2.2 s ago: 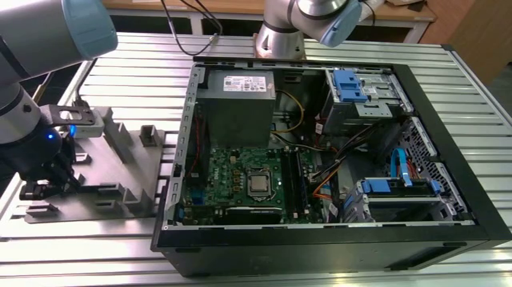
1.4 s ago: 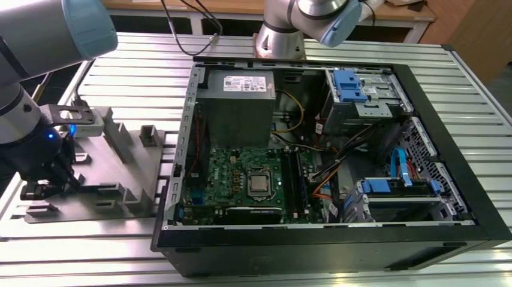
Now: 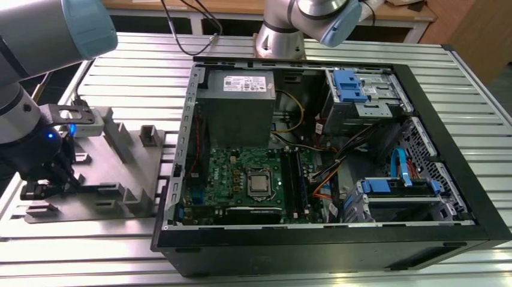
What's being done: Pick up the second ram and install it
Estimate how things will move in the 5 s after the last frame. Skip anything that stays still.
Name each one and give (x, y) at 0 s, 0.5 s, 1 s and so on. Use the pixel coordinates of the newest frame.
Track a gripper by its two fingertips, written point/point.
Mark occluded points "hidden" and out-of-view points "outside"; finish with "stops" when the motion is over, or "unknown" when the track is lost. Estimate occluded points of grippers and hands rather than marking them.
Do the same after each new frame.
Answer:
RAM stick: (80, 189) (79, 189) (79, 188) (76, 186) (72, 183) (68, 179) (66, 177) (62, 174) (58, 170) (54, 166) (49, 161)
gripper: (76, 188)/(76, 188) (76, 188)/(76, 188) (75, 187)/(75, 187) (73, 185)/(73, 185) (69, 181)/(69, 181) (66, 178)/(66, 178) (62, 174)/(62, 174) (58, 171)/(58, 171) (53, 167)/(53, 167) (49, 162)/(49, 162) (44, 158)/(44, 158)

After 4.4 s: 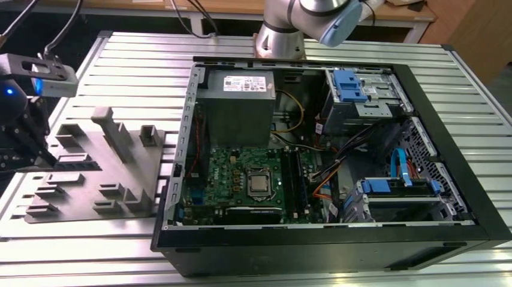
RAM stick: (55, 167) (50, 162) (46, 159) (40, 152) (34, 147) (28, 141) (22, 135) (15, 128) (9, 121) (5, 113) (3, 104)
gripper: (50, 163)/(50, 163) (45, 159)/(45, 159) (41, 154)/(41, 154) (35, 149)/(35, 149) (29, 143)/(29, 143) (23, 138)/(23, 138) (17, 132)/(17, 132) (10, 125)/(10, 125) (2, 117)/(2, 117) outside outside

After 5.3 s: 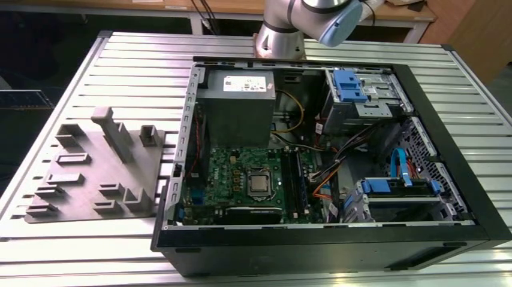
RAM stick: (2, 99) (2, 97) (2, 97) (2, 97) (5, 97) (10, 97) (16, 97) (21, 97) (26, 97) (32, 98) (37, 98)
gripper: outside outside outside outside outside outside (7, 92)/(7, 92) (14, 92)/(14, 92) (20, 92)/(20, 92) (26, 92)/(26, 92) (32, 92)/(32, 92)

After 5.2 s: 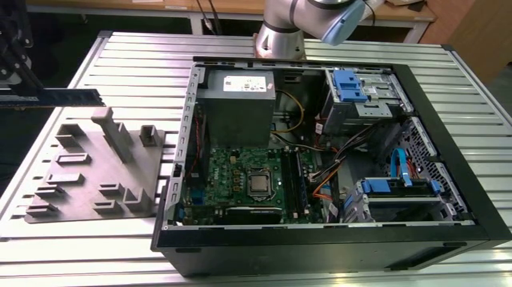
RAM stick: (39, 98) (49, 98) (60, 98) (72, 98) (88, 99) (106, 99) (125, 99) (143, 100) (159, 100) (175, 100) (191, 100)
gripper: (35, 92)/(35, 92) (44, 92)/(44, 92) (58, 93)/(58, 93) (69, 93)/(69, 93) (85, 93)/(85, 93) (105, 94)/(105, 94) (123, 94)/(123, 94) (141, 94)/(141, 94) (158, 95)/(158, 95) (173, 95)/(173, 95) (189, 95)/(189, 95)

